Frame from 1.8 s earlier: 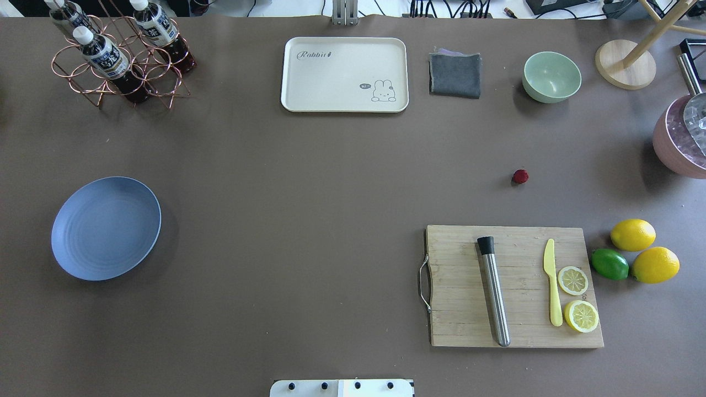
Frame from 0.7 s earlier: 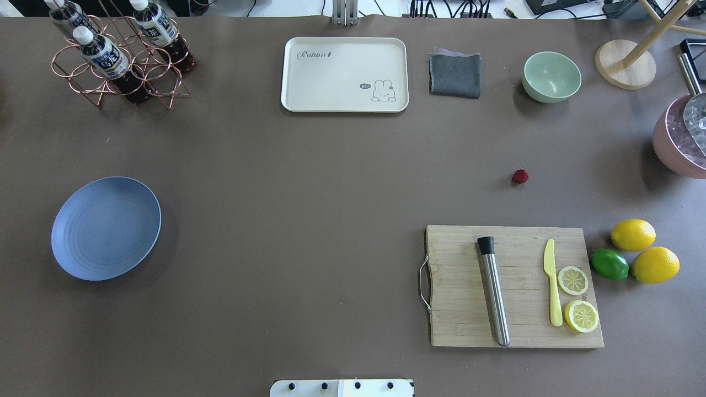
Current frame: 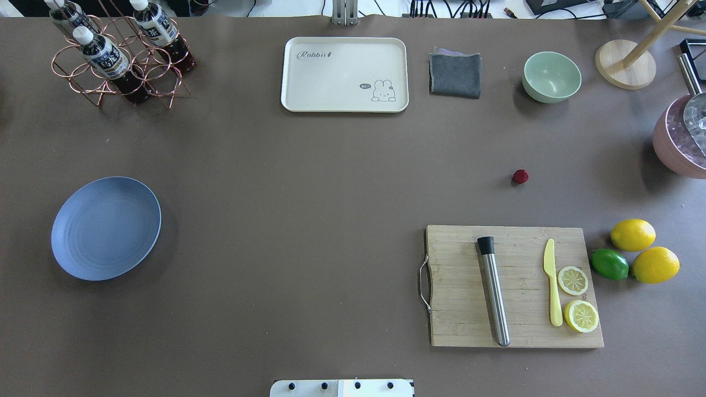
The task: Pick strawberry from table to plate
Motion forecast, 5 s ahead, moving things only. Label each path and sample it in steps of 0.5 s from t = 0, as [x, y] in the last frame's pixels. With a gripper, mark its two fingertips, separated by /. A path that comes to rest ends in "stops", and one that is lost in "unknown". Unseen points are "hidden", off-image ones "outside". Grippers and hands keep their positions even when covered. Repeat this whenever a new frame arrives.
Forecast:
robot's left gripper: outside outside outside outside outside [28, 141]/[59, 150] [45, 164]/[73, 173] [50, 189]/[75, 199] [56, 202]/[74, 211] [61, 207]/[78, 216] [74, 212]/[76, 214]

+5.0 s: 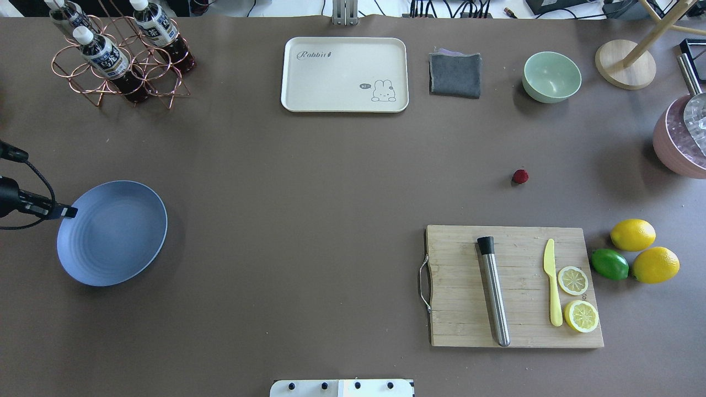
blue plate: [113, 233] [142, 212] [212, 205] [287, 200] [342, 196] stops
robot's left gripper: [75, 212]/[77, 213] [97, 198]/[98, 199] [173, 181]/[174, 181] [259, 184]/[260, 184] [292, 191]/[294, 191] [293, 190]/[298, 190] [249, 174]/[281, 173] [152, 145]/[185, 148] [17, 120]/[48, 131] outside outside
robot's right gripper: outside outside outside outside outside outside outside [675, 143]/outside [613, 141]/[658, 139] [535, 153]/[576, 153] [500, 161]/[538, 161]

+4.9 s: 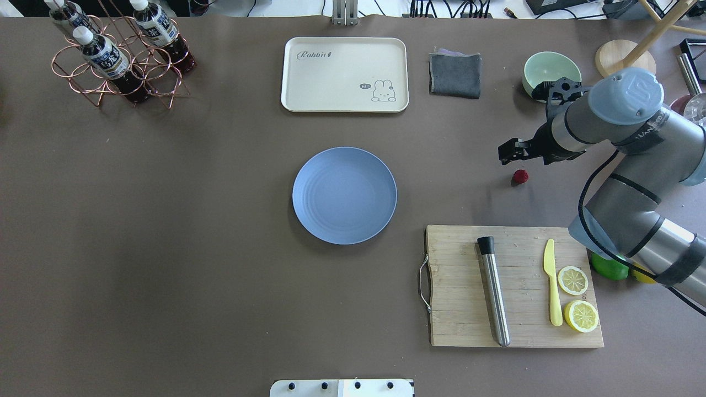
red strawberry: [520, 176] [520, 176] [520, 176] [520, 176] [519, 176] [510, 172] [455, 168] hidden hidden hidden hidden
robot's right gripper: [504, 160]/[543, 160] [500, 166]/[537, 165] [502, 170]/[533, 169] [500, 172]/[529, 172] [504, 176]/[530, 175] [501, 172]/[515, 172] [447, 162]/[461, 165] [367, 176]/[380, 181] [339, 190]/[352, 196] [336, 198]/[349, 203] [333, 189]/[356, 198]

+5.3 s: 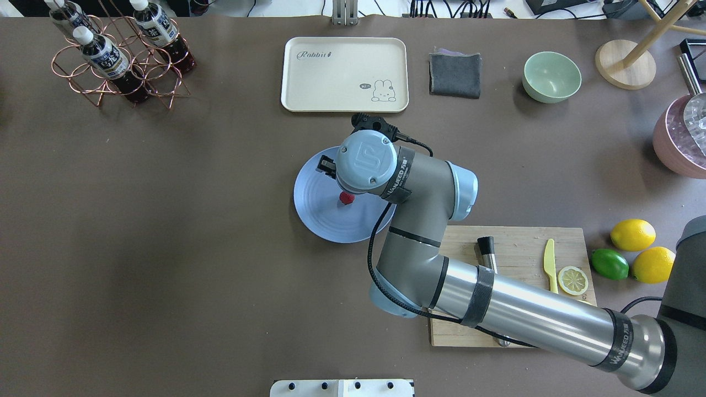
robot's right gripper: [331, 173]/[369, 188] [402, 132]/[444, 143] [522, 111]/[568, 112] [636, 113]/[684, 105] outside outside stops

